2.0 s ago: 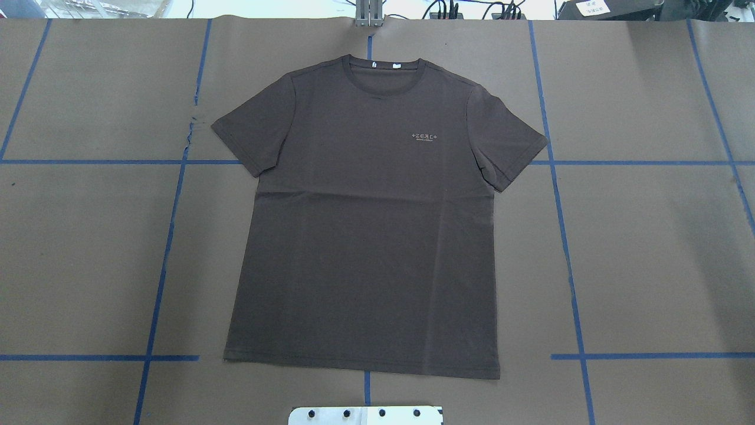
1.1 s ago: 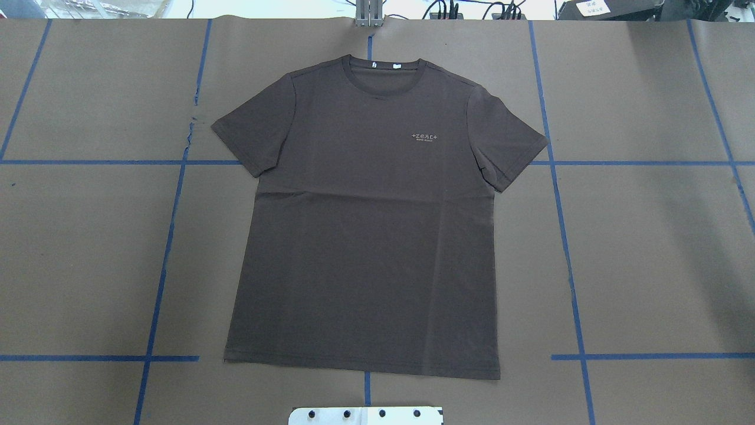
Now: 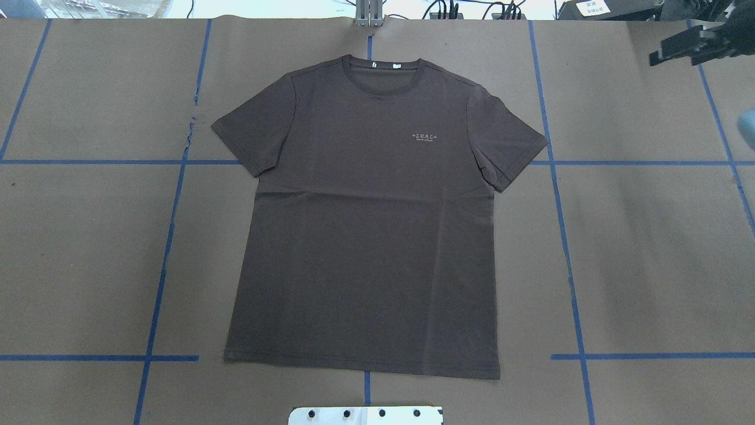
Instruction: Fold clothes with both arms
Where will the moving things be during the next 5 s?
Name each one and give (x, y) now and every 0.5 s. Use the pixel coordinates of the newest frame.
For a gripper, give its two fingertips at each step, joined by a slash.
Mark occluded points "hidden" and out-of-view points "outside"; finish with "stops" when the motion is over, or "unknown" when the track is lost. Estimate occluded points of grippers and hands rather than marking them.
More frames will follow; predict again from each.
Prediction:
robot's right gripper: (652, 61)/(691, 60) (554, 85)/(586, 88) (531, 119)/(556, 119) (525, 132)/(549, 131) (526, 138)/(549, 137) (527, 140)/(547, 139) (529, 136)/(530, 136) (491, 115)/(492, 115) (449, 120)/(450, 120) (438, 120)/(444, 121) (430, 93)/(469, 96)

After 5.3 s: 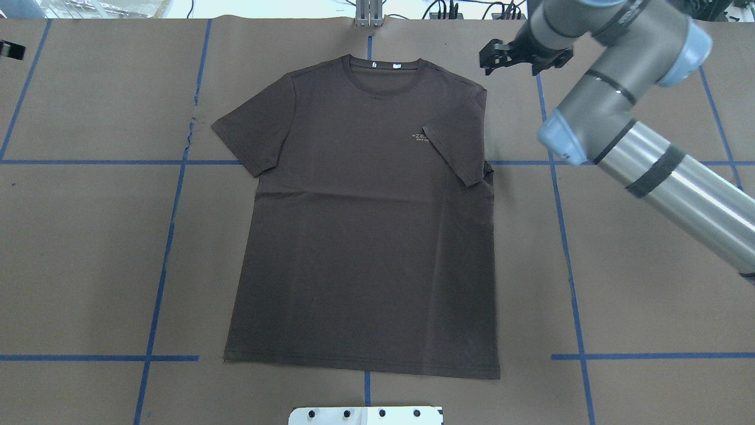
robot's left gripper: outside/(20, 52) (98, 60)/(132, 67) (182, 94)/(200, 94) (204, 114)/(221, 114) (207, 122)/(223, 122) (209, 124)/(225, 124) (215, 127)/(226, 127) (232, 122)/(232, 122) (265, 117)/(266, 117) (302, 132)/(303, 132) (312, 134)/(312, 134)
robot's right gripper: (486, 71)/(529, 71) (606, 53)/(647, 50) (650, 59)/(690, 54) (657, 64)/(696, 59) stops

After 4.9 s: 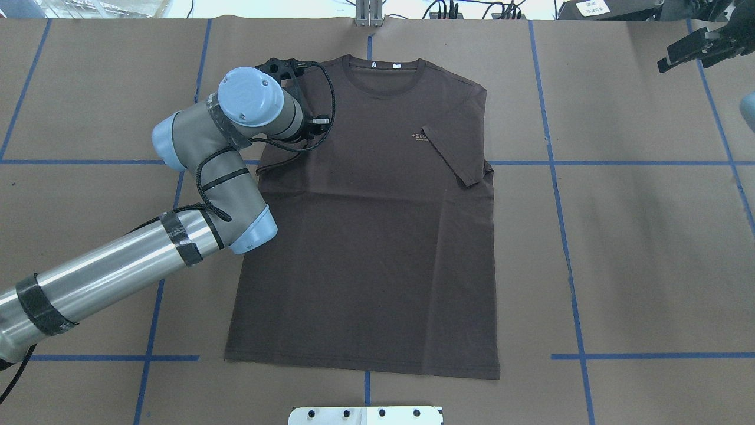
robot's left gripper: (311, 135)/(312, 134) (307, 134)/(315, 133) (280, 138)/(318, 138) (275, 179)/(316, 182) (259, 247)/(301, 247) (233, 322)/(270, 317) (231, 349)/(257, 346) (223, 351)/(249, 347) (223, 353)/(246, 350) (235, 353)/(237, 353) (240, 353)/(241, 353)
robot's right gripper: (661, 67)/(701, 63) (658, 67)/(698, 64) (592, 98)/(636, 103) (508, 198)/(552, 212) (477, 307)/(522, 323) (473, 329)/(519, 343) (473, 329)/(519, 344) (473, 329)/(518, 344) (472, 329)/(518, 344) (472, 329)/(518, 344) (482, 341)/(519, 357)

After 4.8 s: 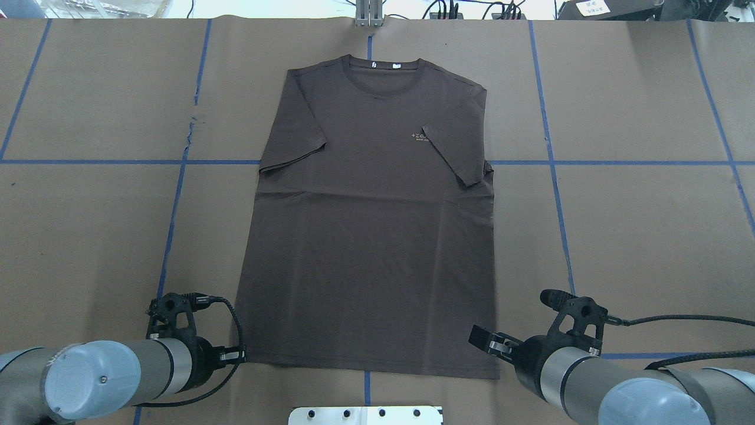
dark brown T-shirt: (370, 223) (370, 223) (370, 223) (370, 223) (370, 226) (369, 240) (361, 278) (358, 263) (359, 233) (357, 220) (356, 217)
robot's left gripper: (238, 353)/(239, 353) (243, 353)/(244, 353) (244, 353)/(245, 353) (245, 354)/(246, 354) (245, 354)/(246, 354) (245, 359)/(246, 359) (223, 413)/(224, 413) (215, 367)/(216, 367) (214, 239)/(216, 239) (223, 174)/(225, 173) (234, 157)/(235, 157)
robot's right gripper: (475, 332)/(519, 348) (486, 354)/(519, 368) (487, 367)/(517, 379) (484, 370)/(510, 380) (495, 370)/(496, 371) (494, 361)/(495, 361) (523, 381)/(524, 381) (527, 341)/(529, 342) (509, 235)/(511, 235) (484, 162)/(485, 162) (462, 139)/(463, 140)

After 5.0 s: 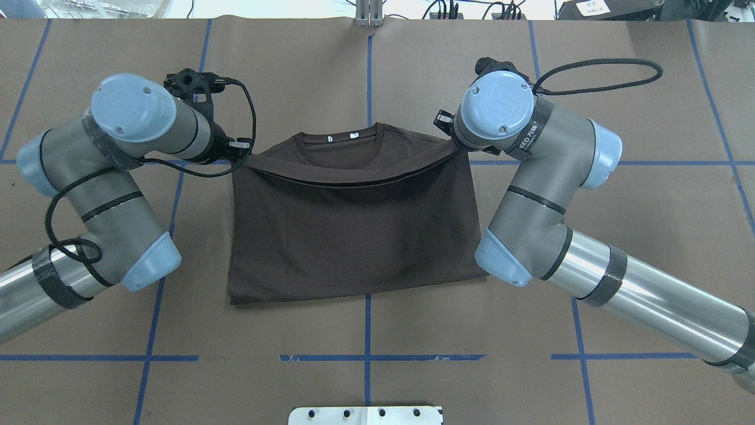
dark brown T-shirt: (356, 217) (356, 215) (356, 215) (356, 215) (356, 215) (356, 215) (356, 215) (356, 215) (348, 210) (336, 203) (318, 190)
robot's left gripper: (235, 157)/(236, 156) (237, 156)/(238, 156) (238, 155)/(240, 155) (215, 151)/(253, 158) (201, 209)/(243, 210) (229, 267)/(250, 265) (229, 284)/(249, 282) (229, 289)/(246, 288) (239, 294)/(239, 294) (211, 252)/(211, 252) (182, 144)/(182, 145)
robot's right gripper: (462, 139)/(463, 140) (467, 139)/(468, 139) (469, 140)/(471, 141) (454, 131)/(485, 142) (448, 128)/(489, 141) stops

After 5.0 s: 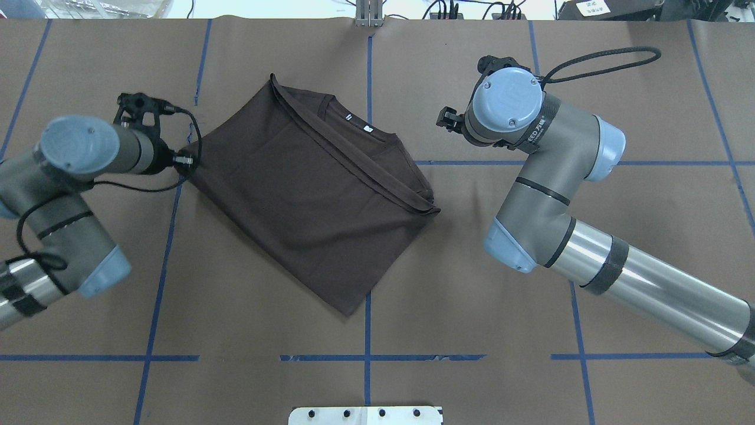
dark brown T-shirt: (316, 189) (287, 156) (284, 153) (284, 153) (284, 153) (284, 153) (284, 153) (284, 153) (307, 167) (361, 206) (382, 220)
robot's left gripper: (182, 136)/(183, 136) (198, 71)/(199, 71) (186, 71)/(212, 78) (179, 68)/(217, 80) (179, 69)/(217, 80) (178, 70)/(216, 81) (177, 71)/(215, 82) (178, 72)/(216, 83) (180, 72)/(218, 83) stops
robot's right gripper: (452, 128)/(493, 141) (449, 127)/(489, 141) (425, 123)/(465, 140) (368, 129)/(405, 145) (360, 147)/(388, 158) (363, 157)/(382, 164) (367, 160)/(380, 164) (376, 163)/(376, 163) (404, 188)/(405, 188) (455, 246)/(456, 246) (473, 257)/(474, 257)

